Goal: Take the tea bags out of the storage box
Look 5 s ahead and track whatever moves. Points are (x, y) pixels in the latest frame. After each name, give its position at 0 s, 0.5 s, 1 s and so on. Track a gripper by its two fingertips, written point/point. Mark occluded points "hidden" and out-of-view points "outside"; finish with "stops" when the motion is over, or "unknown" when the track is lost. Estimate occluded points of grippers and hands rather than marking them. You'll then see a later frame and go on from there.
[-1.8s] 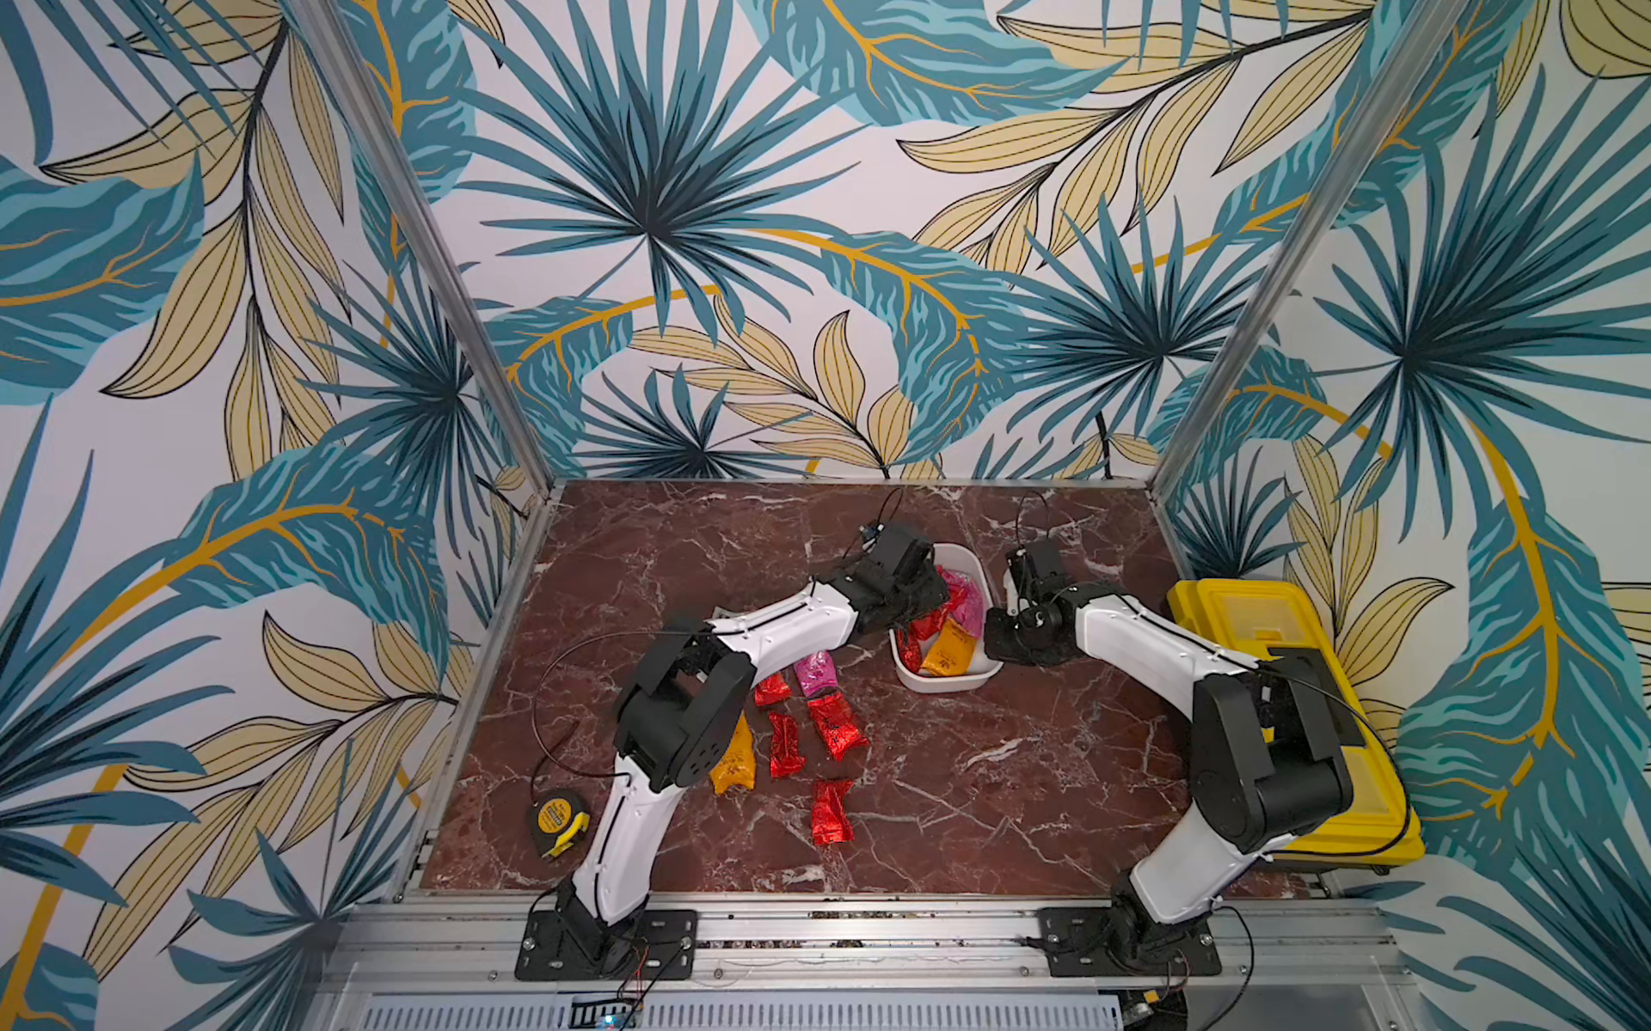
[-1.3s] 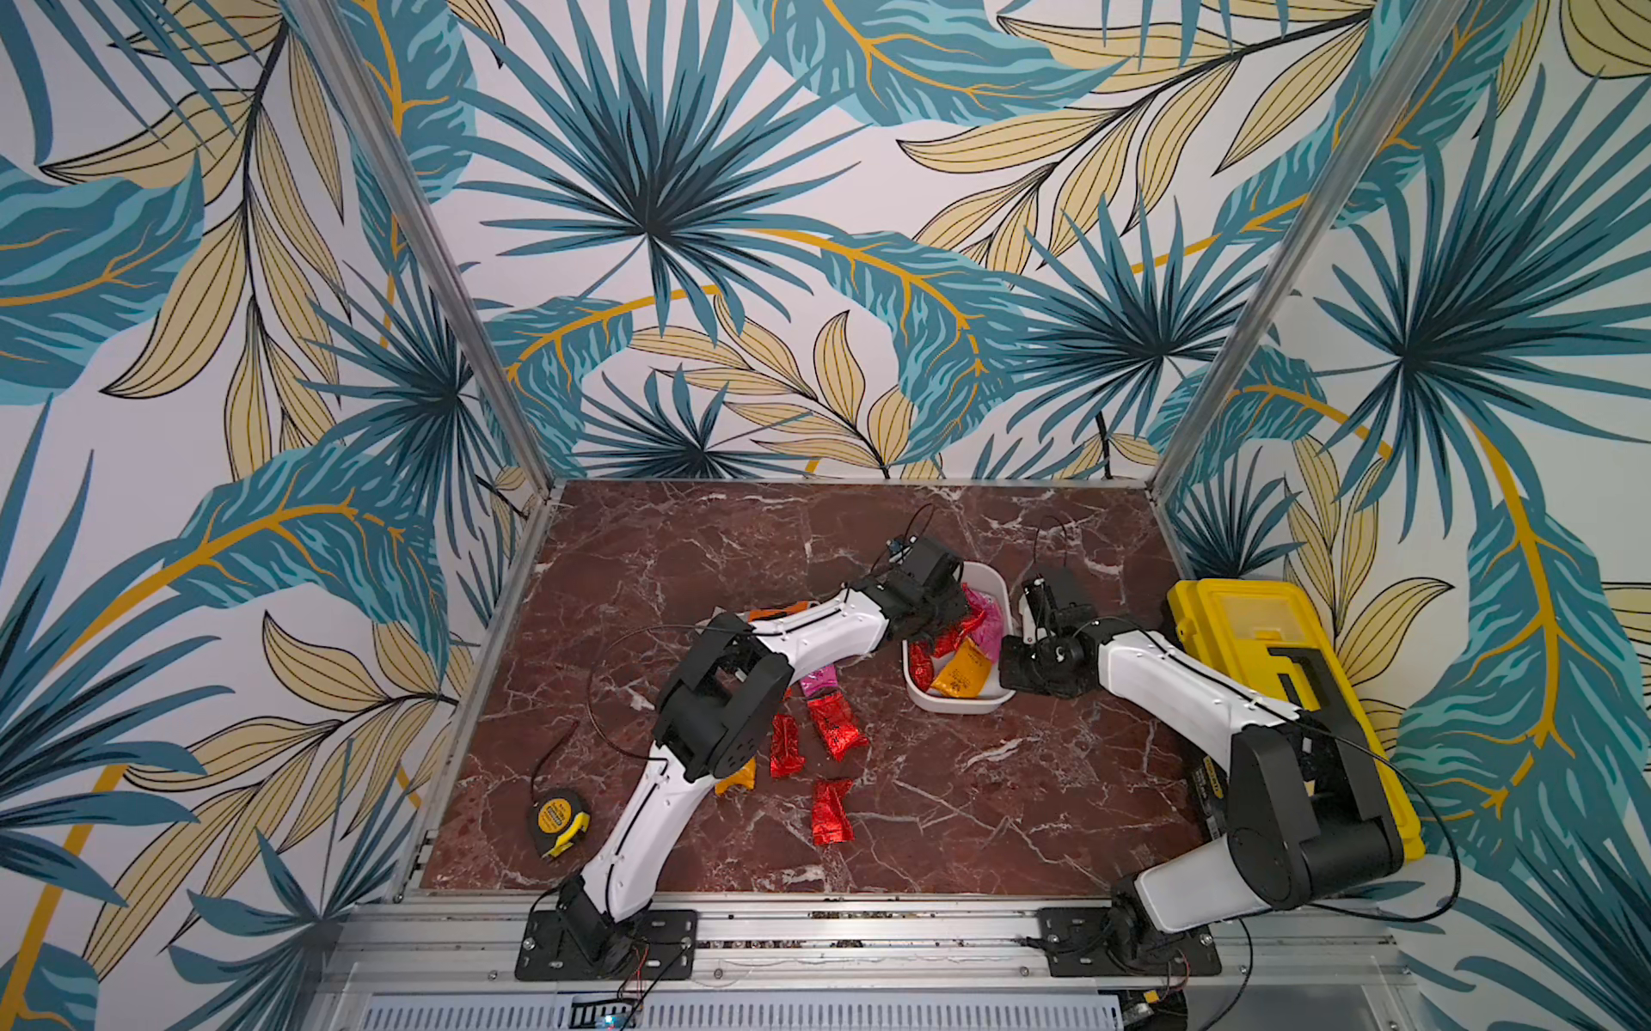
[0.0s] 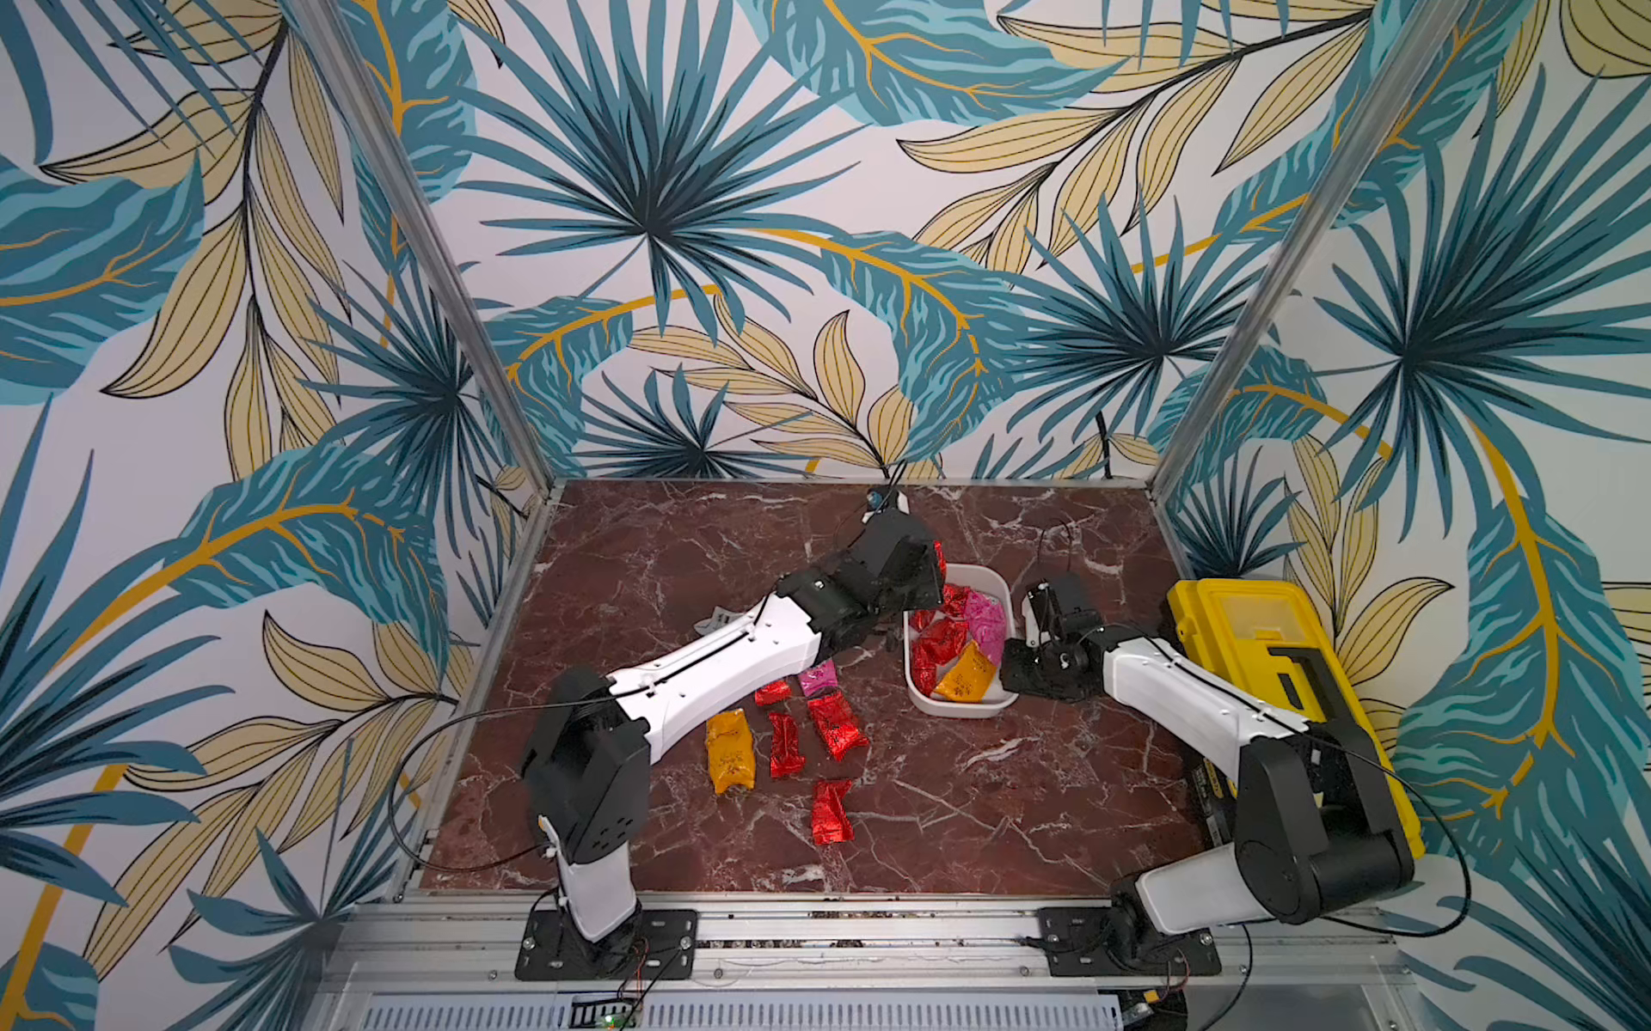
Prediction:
pink tea bag: (983, 624) (983, 624) (983, 624) (984, 627) (985, 622) (983, 597) (908, 613) (781, 641) (699, 662) stops
red tea bag: (931, 572) hidden hidden (862, 662) (862, 662) (862, 662) (862, 662) hidden hidden hidden (862, 662)
robot's left gripper: (924, 570)/(927, 569) (867, 635)/(869, 636) (848, 647)/(874, 653) (851, 597)/(882, 591) (840, 606)/(869, 598) (829, 600)/(856, 590) (775, 618)/(799, 602) (650, 660)/(671, 635) (621, 691)/(643, 664) (666, 661)/(690, 641) (785, 631)/(817, 619)
robot's right gripper: (1001, 675)/(1025, 679) (1003, 655)/(1038, 661) (1002, 643)/(1037, 651) (977, 623)/(1008, 631) (982, 635)/(998, 638) (997, 622)/(999, 622) (925, 634)/(927, 634) (752, 661)/(753, 662) (708, 678)/(710, 679) (724, 658)/(743, 663) (922, 622)/(944, 628)

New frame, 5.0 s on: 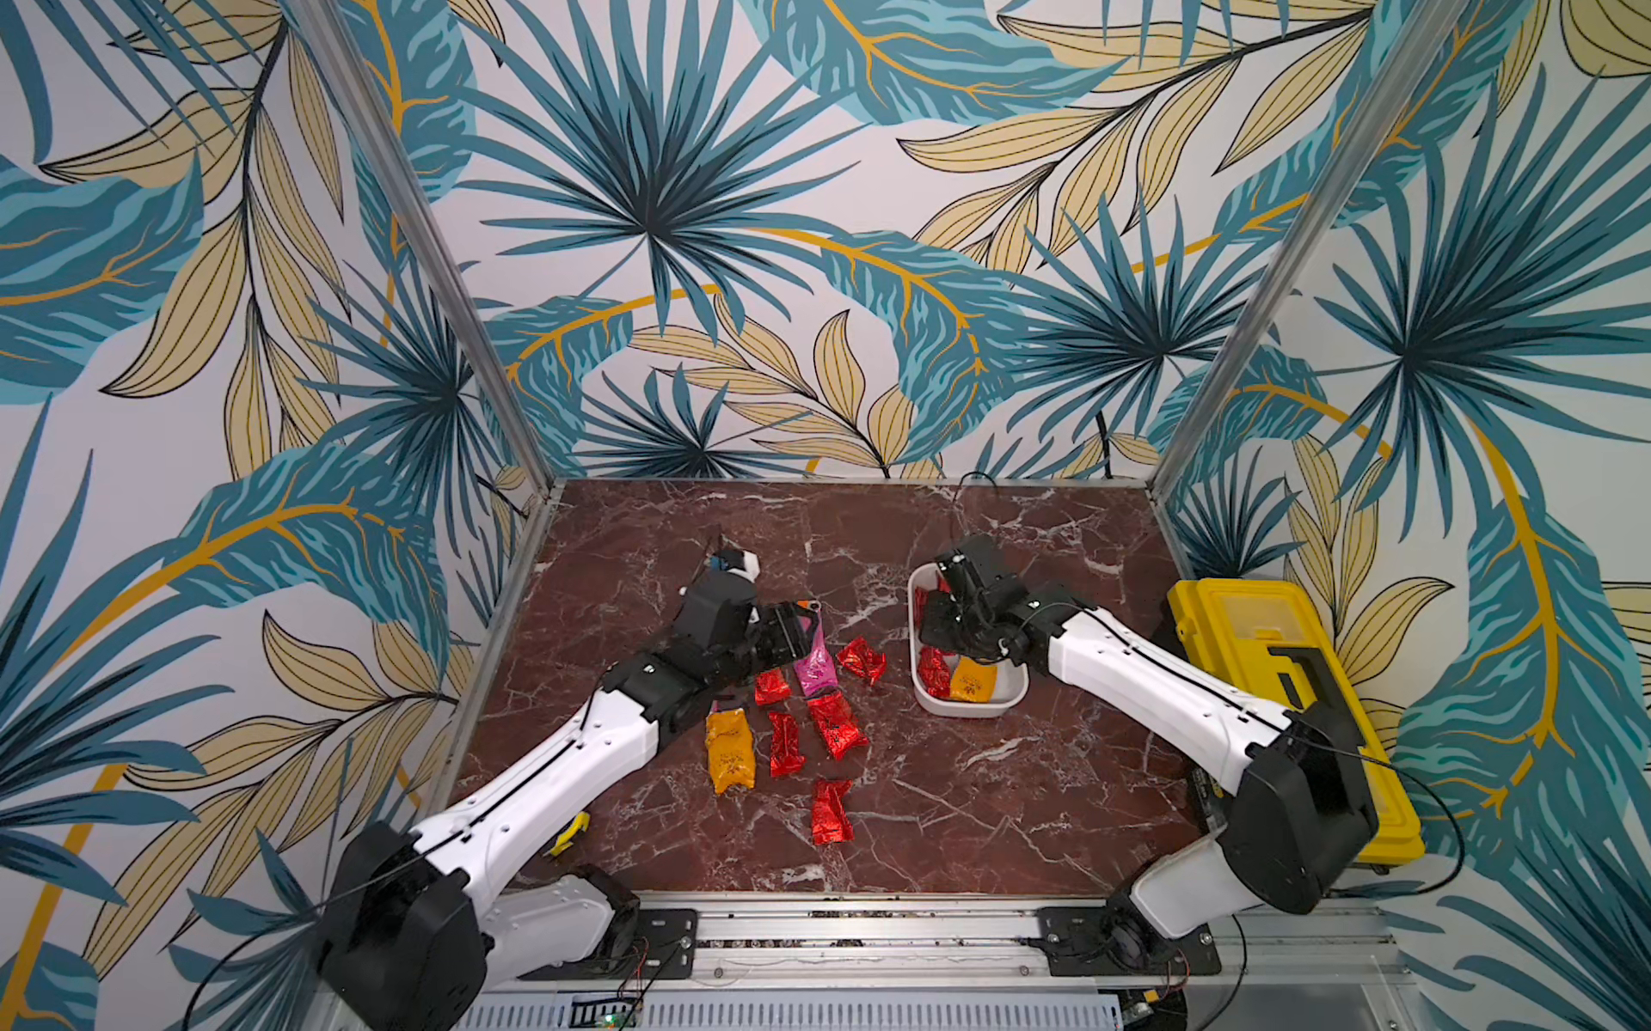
red tea bag: (934, 668) (934, 668) hidden hidden hidden hidden hidden hidden (795, 812) stops
robot's left gripper: (785, 631)/(817, 619) (920, 639)/(958, 638) (922, 664)/(958, 666) (934, 666)/(948, 667) (946, 646)/(949, 646) (903, 654)/(907, 654) (803, 777)/(807, 776) (776, 803)/(787, 801) (743, 789)/(792, 783) (753, 711)/(795, 693) (754, 700)/(794, 680)
robot's right gripper: (922, 622)/(944, 628) (1026, 647)/(1048, 657) (1038, 664)/(1060, 675) (1037, 666)/(1059, 678) (1032, 666)/(1053, 677) (1020, 662)/(1041, 674) (1013, 660)/(1034, 671) (1000, 660)/(1020, 671) (980, 641)/(1003, 651) (960, 633)/(989, 642) (963, 663)/(991, 672)

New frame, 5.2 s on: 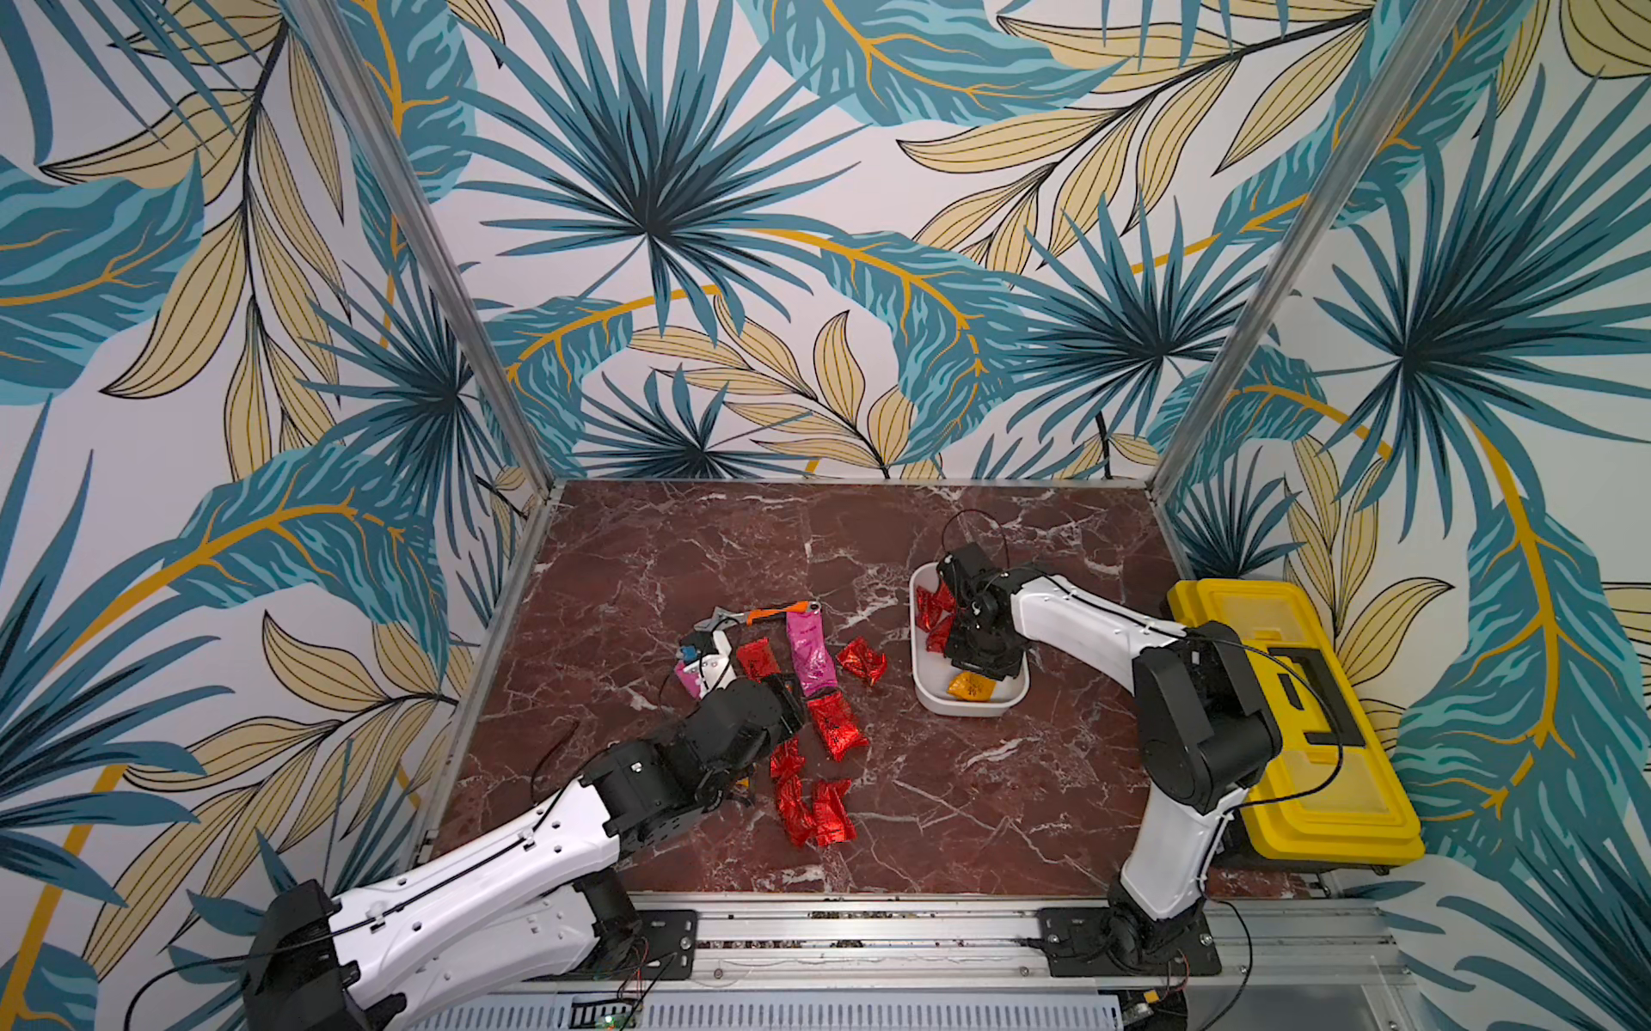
yellow tea bag: (975, 678) (973, 670) (926, 747) (894, 793) (886, 791) stops
red tea bag: (949, 631) (949, 631) (949, 631) (949, 631) (949, 631) (949, 631) (953, 634) (959, 639) (954, 652) (932, 677) (911, 702)
robot's right gripper: (966, 665)/(984, 670) (981, 653)/(984, 654) (932, 697)/(935, 697) (880, 780)/(885, 779) (868, 746)/(899, 740) (941, 646)/(974, 659) (939, 634)/(968, 653) (948, 639)/(957, 645) (965, 640)/(969, 642) (901, 713)/(905, 712) (885, 720)/(908, 712)

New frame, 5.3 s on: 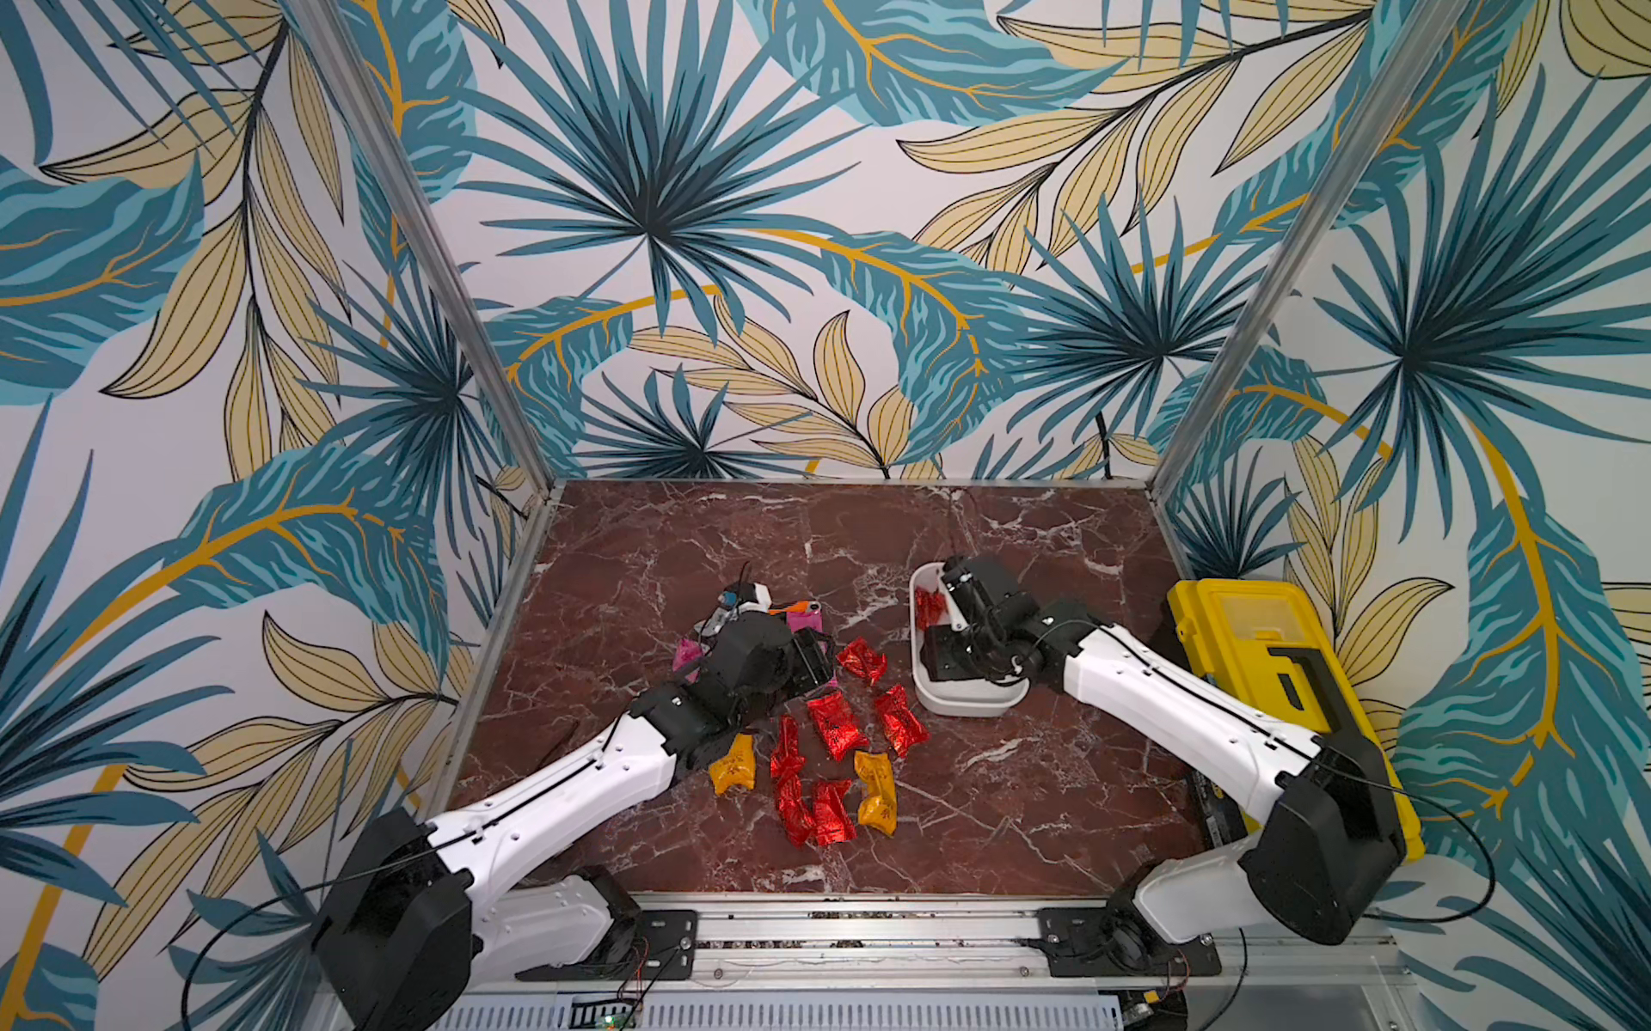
red tea bag: (926, 608) hidden hidden hidden hidden hidden hidden hidden hidden hidden (851, 621)
robot's left gripper: (794, 658)/(832, 642) (913, 613)/(954, 612) (923, 610)/(955, 618) (922, 611)/(948, 619) (932, 618)/(934, 618) (935, 598)/(939, 599) (868, 585)/(872, 585) (849, 625)/(864, 626) (845, 565)/(873, 562) (776, 611)/(803, 601) (743, 625)/(771, 611)
robot's right gripper: (923, 657)/(957, 654) (1026, 653)/(1059, 668) (1031, 660)/(1062, 677) (1033, 663)/(1064, 680) (1034, 664)/(1063, 680) (1029, 664)/(1059, 681) (1020, 652)/(1048, 668) (1017, 654)/(1046, 669) (976, 627)/(1005, 641) (948, 596)/(975, 614) (941, 596)/(959, 610)

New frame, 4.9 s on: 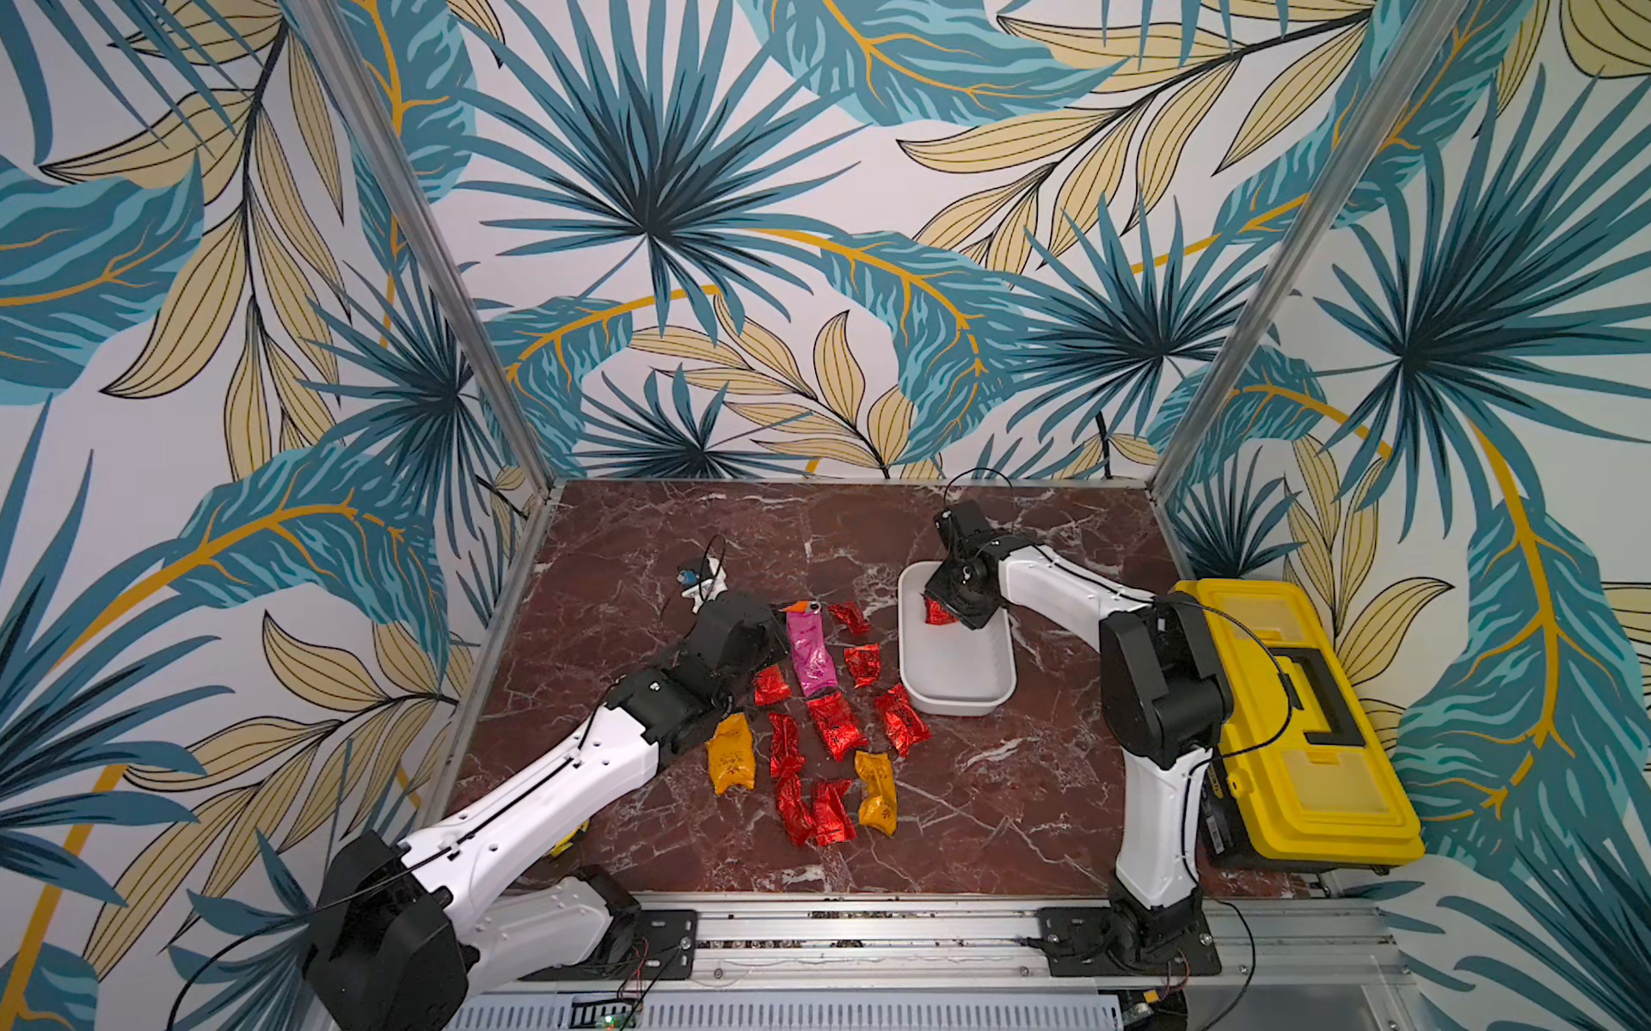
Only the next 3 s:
red tea bag: (949, 608) hidden hidden hidden (854, 601) stops
robot's left gripper: (747, 623)/(775, 610) (727, 623)/(755, 608) (692, 633)/(717, 614) (684, 641)/(709, 621) (655, 645)/(693, 616) (580, 636)/(644, 603) (577, 634)/(643, 615)
robot's right gripper: (939, 594)/(962, 612) (950, 603)/(953, 605) (887, 582)/(891, 583) (863, 588)/(870, 587) (857, 572)/(889, 565) (1016, 621)/(1068, 628) (1054, 611)/(1116, 620)

